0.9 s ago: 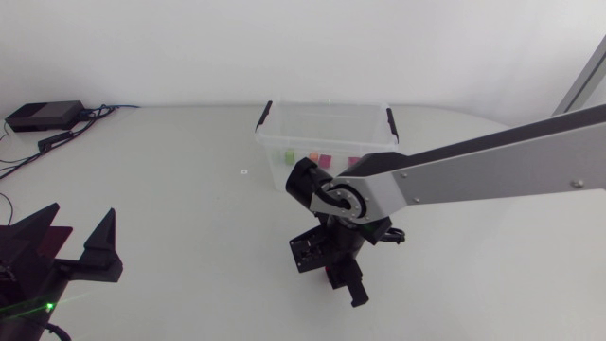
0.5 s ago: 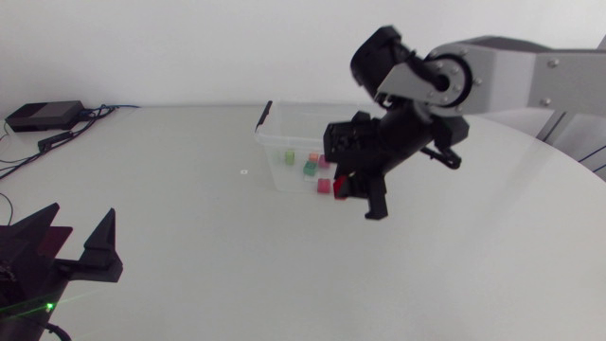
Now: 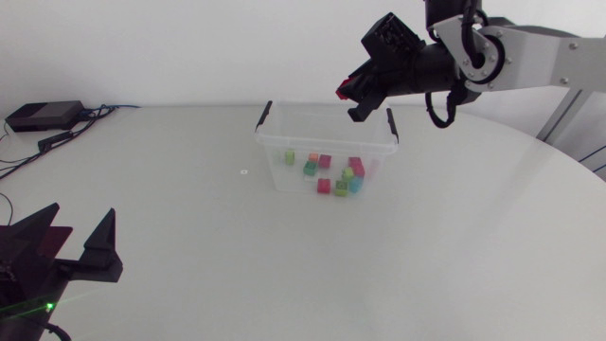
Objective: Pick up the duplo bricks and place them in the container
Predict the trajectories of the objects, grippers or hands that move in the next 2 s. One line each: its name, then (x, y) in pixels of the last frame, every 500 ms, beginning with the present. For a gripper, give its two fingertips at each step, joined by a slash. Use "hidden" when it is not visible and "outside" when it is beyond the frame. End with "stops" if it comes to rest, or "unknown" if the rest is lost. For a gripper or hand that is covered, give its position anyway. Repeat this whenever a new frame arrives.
red duplo brick: (345, 89) (342, 160) stops
robot's right gripper: (338, 96)/(347, 85) (327, 111)/(353, 91) (393, 98)/(437, 76) (454, 122)/(511, 105) (494, 154)/(561, 142)

